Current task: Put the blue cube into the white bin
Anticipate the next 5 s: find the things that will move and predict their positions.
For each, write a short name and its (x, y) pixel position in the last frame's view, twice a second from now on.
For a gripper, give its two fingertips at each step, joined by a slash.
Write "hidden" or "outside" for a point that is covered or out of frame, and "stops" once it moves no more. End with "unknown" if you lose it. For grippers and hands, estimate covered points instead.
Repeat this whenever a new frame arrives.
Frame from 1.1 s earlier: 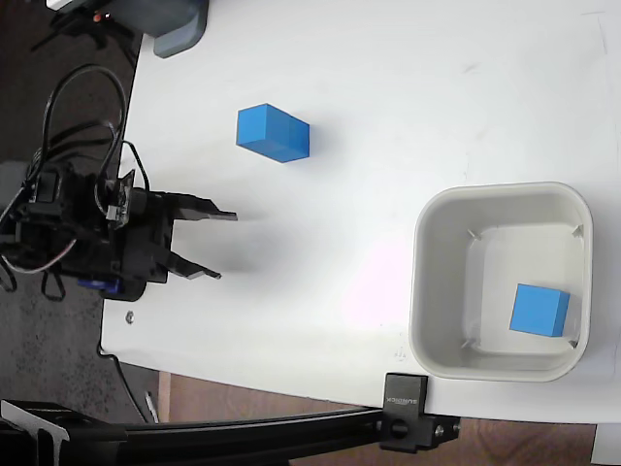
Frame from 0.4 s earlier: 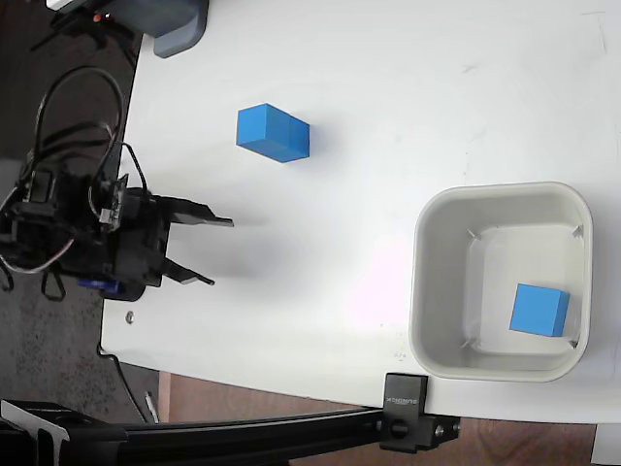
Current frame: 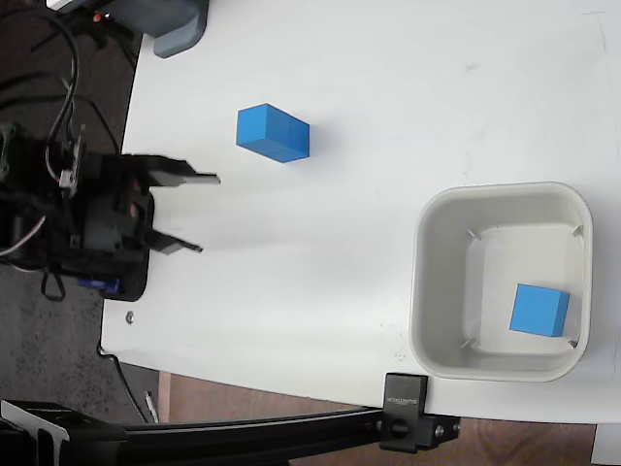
blue cube: (263, 129) (263, 129) (263, 129) (263, 129) (263, 129) (263, 129) (263, 129) (261, 131) (253, 118) (352, 170) (467, 232)
black gripper: (219, 180)/(202, 249) (249, 81)/(236, 145) (259, 81)/(248, 141) (262, 85)/(252, 145) (265, 89)/(255, 148) (268, 95)/(259, 154) (273, 101)/(265, 160) (272, 106)/(269, 149) (265, 91)/(261, 138) (314, 127)/(308, 190) (373, 171)/(364, 251)

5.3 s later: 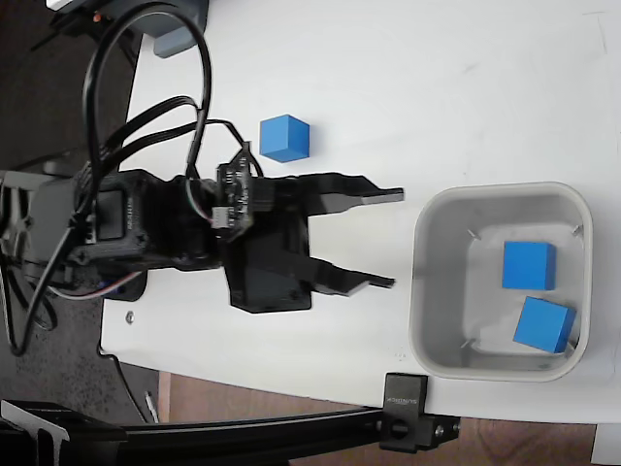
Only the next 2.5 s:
blue cube: (529, 265) (542, 268) (549, 270) stops
black gripper: (404, 194)/(394, 283) (293, 210)/(280, 283) (231, 221)/(215, 283) (237, 224)/(219, 283) stops

